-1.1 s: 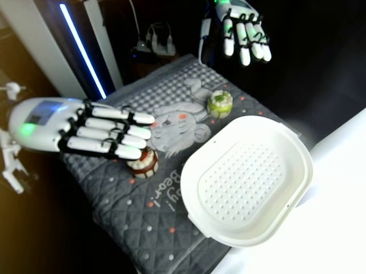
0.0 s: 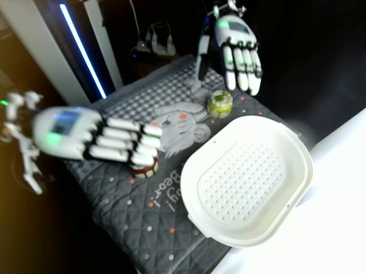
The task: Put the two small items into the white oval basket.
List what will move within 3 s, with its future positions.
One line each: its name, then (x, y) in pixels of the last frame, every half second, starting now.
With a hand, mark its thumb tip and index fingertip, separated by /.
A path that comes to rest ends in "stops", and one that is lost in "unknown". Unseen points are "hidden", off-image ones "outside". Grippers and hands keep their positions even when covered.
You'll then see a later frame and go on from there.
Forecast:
green toy cupcake: (220, 104) (220, 104) (220, 101) (220, 97) (227, 85) (251, 100) (250, 151)
left robot hand: (130, 132)/(161, 132) (135, 141)/(167, 143) (137, 146)/(163, 151) (136, 150)/(152, 155) (132, 146)/(149, 150) (193, 147)/(213, 145) (223, 152)/(249, 166)
right robot hand: (201, 79)/(231, 89) (201, 91)/(228, 109) (203, 98)/(226, 114) (205, 102)/(223, 110) (212, 92)/(229, 96) (235, 106)/(260, 112) (230, 139)/(273, 171)

